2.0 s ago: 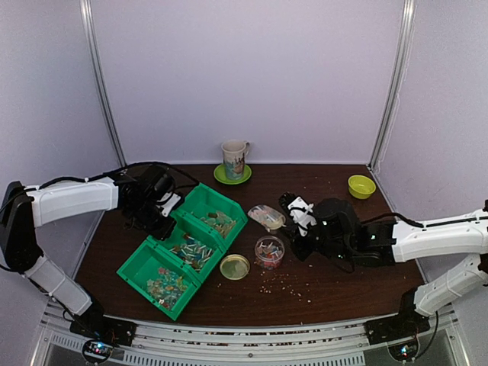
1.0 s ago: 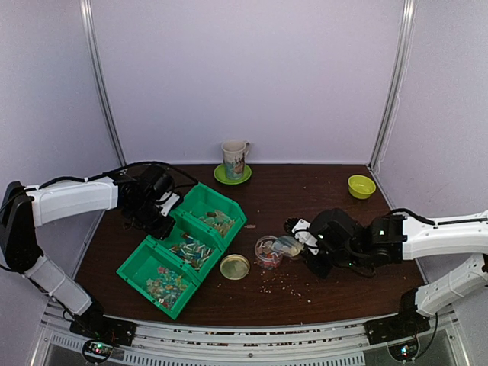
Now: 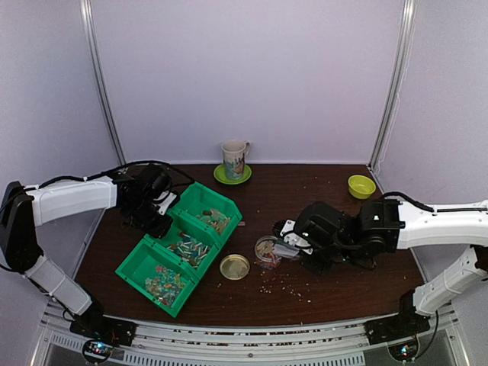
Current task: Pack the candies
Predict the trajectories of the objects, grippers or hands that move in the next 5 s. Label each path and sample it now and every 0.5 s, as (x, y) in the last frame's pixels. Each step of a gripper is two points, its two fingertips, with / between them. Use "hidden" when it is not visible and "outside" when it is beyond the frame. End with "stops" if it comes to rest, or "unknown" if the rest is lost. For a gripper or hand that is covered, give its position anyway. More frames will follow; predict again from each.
green three-compartment bin: (180, 247) (176, 245) (172, 243) (173, 233) (176, 225) (181, 227) (187, 228) (191, 230) (193, 231) (185, 231) (174, 230)
metal scoop: (291, 252) (288, 247) (285, 242) (274, 231) (263, 221) (257, 219) (253, 217) (255, 214) (258, 207) (247, 209) (233, 217)
robot's left gripper: (163, 233)/(165, 234) (158, 231)/(160, 232) (153, 232)/(155, 233) (155, 216)/(157, 217) (160, 207)/(161, 208) (166, 208)/(167, 210) (170, 210)/(171, 211) (174, 213)/(176, 215) (177, 216)/(179, 217) (168, 216)/(170, 217) (154, 218)/(156, 219)
robot's right gripper: (303, 253)/(304, 250) (304, 251)/(305, 249) (301, 231)/(302, 229) (280, 217)/(281, 215) (271, 218)/(272, 217) (269, 219)/(270, 217) (260, 216)/(261, 215) (260, 213)/(261, 211) (269, 208)/(270, 206) (263, 210)/(264, 208) (243, 216)/(244, 215)

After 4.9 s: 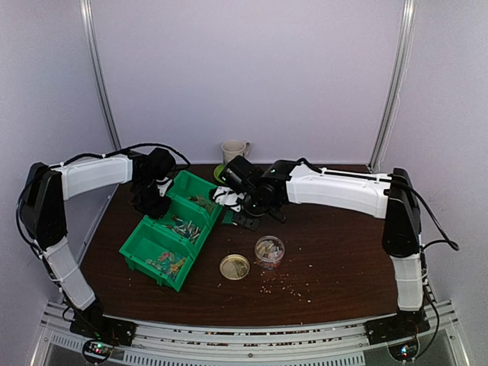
green three-compartment bin: (174, 230) (172, 231) (171, 233) (171, 232) (172, 232) (174, 229) (183, 229) (190, 229) stops
metal scoop: (233, 217) (232, 214) (230, 213) (230, 215) (244, 214) (260, 209) stops
robot's left gripper: (156, 216)/(158, 217) (153, 220)/(155, 221) (153, 221)/(155, 221) (154, 220)/(156, 221) (155, 220)/(157, 221) (156, 214)/(158, 215) (168, 212)/(170, 213) stops
robot's right gripper: (244, 216)/(245, 214) (250, 220)/(251, 218) (243, 215)/(244, 213) (242, 220)/(243, 219) (254, 222)/(255, 220) (275, 213)/(276, 211) (282, 213)/(282, 212) (270, 208)/(270, 206) stops

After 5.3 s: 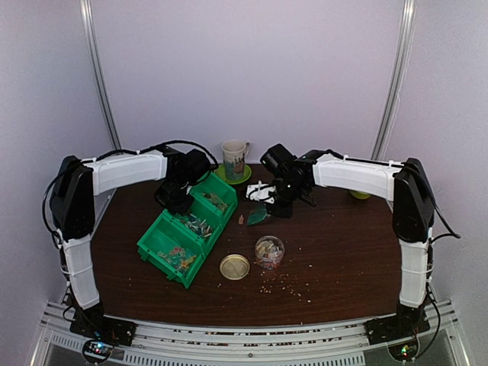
metal scoop: (262, 213) (259, 215) (252, 216) (249, 215) (248, 212) (249, 199) (252, 203) (250, 208) (250, 212) (252, 216) (253, 216)
robot's right gripper: (271, 212)/(271, 211) (270, 213)/(270, 211) (261, 215)/(261, 213) (256, 214)/(257, 212) (256, 214)/(257, 213) (259, 198)/(260, 196) (267, 210)/(268, 208) (262, 207)/(262, 205) (259, 210)/(259, 208) (260, 213)/(260, 212) (259, 216)/(259, 214)

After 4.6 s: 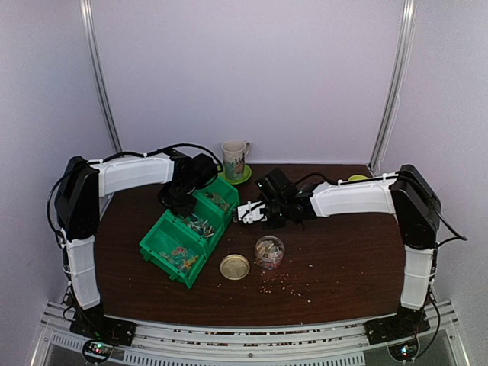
green three-compartment bin: (191, 227) (189, 228) (188, 229) (187, 232) (185, 234) (184, 237) (183, 240) (180, 239) (179, 241) (186, 242) (194, 240)
metal scoop: (252, 217) (254, 216) (255, 215) (245, 214) (234, 212) (233, 214) (234, 216) (232, 216) (232, 211) (229, 210) (232, 206)
robot's left gripper: (171, 209)/(173, 211) (170, 210)/(172, 211) (168, 212)/(170, 213) (168, 212)/(170, 213) (171, 212)/(173, 214) (173, 212)/(175, 214) (168, 219)/(170, 221) (165, 220)/(166, 221) (164, 223)/(166, 224) (180, 228)/(182, 229) (182, 227)/(184, 228)
robot's right gripper: (260, 214)/(260, 212) (260, 217)/(260, 215) (265, 214)/(265, 212) (252, 187)/(253, 185) (249, 212)/(250, 210) (247, 212)/(248, 210) (244, 217)/(245, 215) (242, 217)/(243, 216) (240, 214)/(242, 213) (236, 210)/(238, 208) (242, 213)/(243, 211)

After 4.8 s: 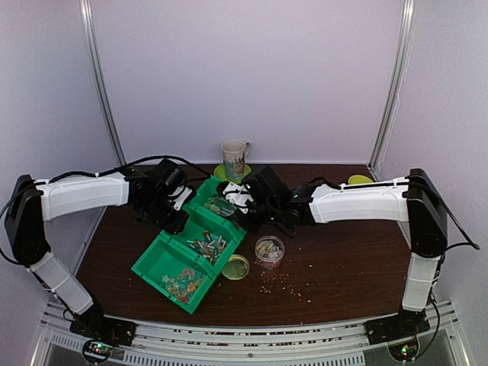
green three-compartment bin: (191, 243) (198, 233) (203, 225) (214, 218) (219, 216) (219, 217) (220, 221) stops
metal scoop: (226, 210) (244, 199) (259, 189) (283, 200) (293, 218) (291, 230) (293, 234) (295, 241) (295, 244) (291, 245) (281, 247)
robot's left gripper: (181, 228)/(183, 229) (187, 220)/(189, 221) (190, 212)/(191, 212) (203, 202)/(205, 203) (212, 204)/(213, 205) (209, 203)/(211, 204) (209, 203)/(214, 208) (200, 194)/(214, 205) (175, 174)/(201, 184) (163, 199)/(191, 212) (162, 199)/(190, 211)
robot's right gripper: (239, 213)/(240, 211) (254, 205)/(256, 203) (268, 196)/(270, 195) (300, 202)/(301, 201) (304, 232)/(306, 231) (303, 237)/(305, 235) (304, 238)/(306, 236) (305, 244)/(306, 242) (307, 247)/(308, 244) (304, 244)/(305, 242) (302, 243)/(303, 240)

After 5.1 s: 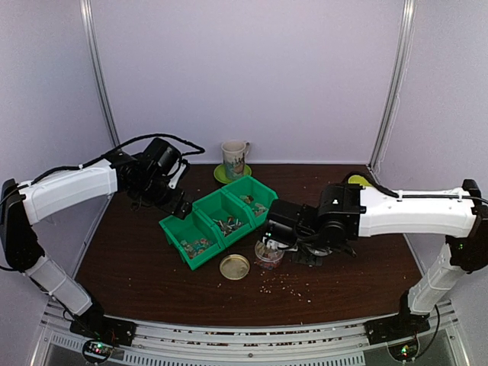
metal scoop: (280, 247) (308, 207) (324, 194) (318, 199) (311, 197) (308, 197) (307, 198) (309, 200) stops
robot's left gripper: (163, 199)/(190, 211) (164, 196)/(192, 208) (168, 197)/(195, 209) (169, 197)/(196, 209) (169, 197)/(196, 209) (169, 197)/(196, 209) (169, 197)/(195, 209) (168, 197)/(195, 209) (168, 196)/(195, 208) (165, 183)/(192, 198) (190, 211)/(214, 236)
robot's right gripper: (303, 241)/(303, 239) (322, 202)/(324, 201) (328, 200)/(329, 199) (321, 202)/(323, 202) (316, 199)/(317, 199) (311, 197)/(312, 197) (311, 203)/(313, 203) (310, 204)/(315, 203) (311, 195)/(320, 193) (311, 195)/(339, 187) (327, 206)/(356, 197)

